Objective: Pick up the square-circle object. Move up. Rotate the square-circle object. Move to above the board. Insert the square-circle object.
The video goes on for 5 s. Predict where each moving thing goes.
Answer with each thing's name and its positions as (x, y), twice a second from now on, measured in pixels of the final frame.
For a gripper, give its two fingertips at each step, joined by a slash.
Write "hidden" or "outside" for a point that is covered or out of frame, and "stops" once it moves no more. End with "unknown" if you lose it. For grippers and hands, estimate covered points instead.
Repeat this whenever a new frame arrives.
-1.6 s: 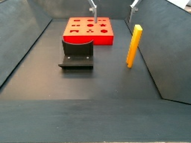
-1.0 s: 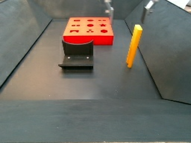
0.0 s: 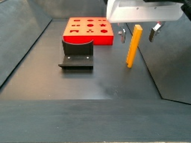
orange two-pronged square-circle peg: (134, 46) (135, 46) (137, 45) (138, 39) (131, 26) (124, 13) (124, 13) (125, 13) stops
gripper: (124, 42)/(149, 40) (131, 40)/(142, 40) (132, 40)/(143, 40) (134, 33)/(145, 33) (128, 15)/(140, 15) outside outside outside outside outside outside

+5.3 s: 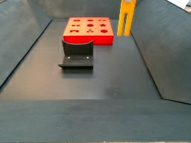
orange two-pronged square-circle peg: (126, 13) (124, 25) (122, 37) (122, 41) (122, 41) (122, 41) (122, 41) (122, 41) (122, 41) (122, 41) (123, 37)
gripper: outside/(128, 2) (122, 16)/(125, 20) (120, 29)/(122, 34) (118, 25)/(122, 36) (121, 9)/(126, 18) (118, 10)/(131, 19) (115, 11)/(135, 18) (112, 12)/(137, 17) (111, 14)/(138, 16) (112, 17)/(137, 17) (110, 32)/(134, 32)

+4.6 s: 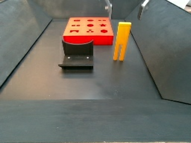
orange two-pronged square-circle peg: (122, 41) (123, 36) (125, 32) (128, 23) (129, 16) (131, 8) (132, 4) hidden hidden (102, 1) (98, 4)
gripper: (112, 19)/(137, 20) (110, 35)/(133, 35) (118, 30)/(129, 30) (125, 13)/(137, 14) outside outside outside outside outside outside outside

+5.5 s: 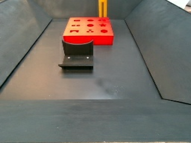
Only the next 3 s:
orange two-pronged square-circle peg: (103, 6) (104, 7) (104, 7) (103, 7) (102, 7) (102, 9) (103, 10)
gripper: outside outside outside outside outside outside (100, 5)/(107, 5)

